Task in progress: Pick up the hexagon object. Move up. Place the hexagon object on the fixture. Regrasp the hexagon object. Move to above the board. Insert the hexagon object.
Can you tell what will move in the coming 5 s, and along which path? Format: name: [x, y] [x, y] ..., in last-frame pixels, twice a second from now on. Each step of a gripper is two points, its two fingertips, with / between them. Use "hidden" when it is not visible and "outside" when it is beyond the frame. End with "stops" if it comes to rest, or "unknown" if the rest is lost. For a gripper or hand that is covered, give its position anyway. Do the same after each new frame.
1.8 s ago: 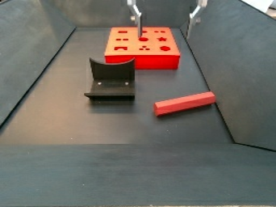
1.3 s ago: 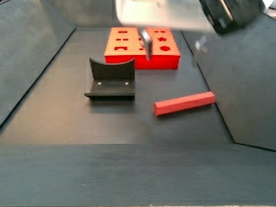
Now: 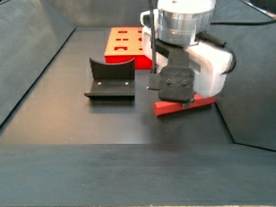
red hexagonal peg: [185, 104] [185, 104] [184, 103] [182, 101] [182, 95] [184, 83] [188, 67] [192, 47] [187, 34] [164, 28] [149, 27]
gripper: [161, 87]/[183, 105] [168, 97]/[188, 118] [173, 104]/[182, 113] [171, 99]/[179, 108] [170, 97]/[178, 106] [172, 84]/[181, 93] [174, 68]/[183, 77] [178, 50]/[189, 58] [178, 33]/[190, 40] [153, 31]/[165, 35] [135, 31]/[149, 34]

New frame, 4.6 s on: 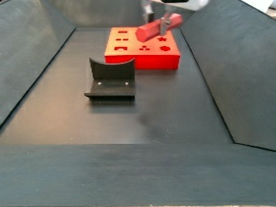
red hexagonal peg: [159, 28] [147, 27] [133, 23] [119, 14] [111, 18] [112, 37] [113, 56] [113, 64] stops
gripper: [148, 30]/[161, 34] [133, 31]/[147, 34] [123, 25]/[139, 27] [110, 20]/[127, 22] [102, 18]/[119, 19] [104, 33]/[120, 33] [105, 59]/[119, 59] [104, 71]/[118, 71] [94, 65]/[125, 65] [90, 42]/[124, 41] [86, 17]/[122, 15]

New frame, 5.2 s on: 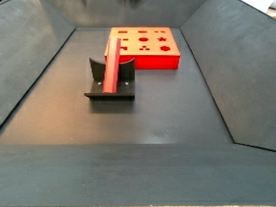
red hexagonal peg: [112, 65] [112, 65] [112, 65] [112, 65] [112, 65] [112, 65] [112, 65] [112, 65] [112, 65] [113, 59] [112, 42]
gripper: [87, 2]/outside outside outside outside outside outside outside [95, 27]/[128, 24] [97, 48]/[128, 45] [106, 52]/[119, 51] [105, 31]/[120, 31]

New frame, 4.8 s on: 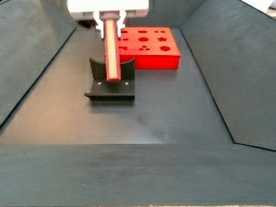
red hexagonal peg: [112, 51] [111, 29] [112, 3] hidden hidden hidden [163, 0] [167, 4] [168, 11] [167, 18] [168, 23]
gripper: [105, 40]/[120, 40] [104, 16]/[120, 16] outside outside outside outside outside outside outside [161, 4]/[174, 7] [163, 9]/[175, 11]

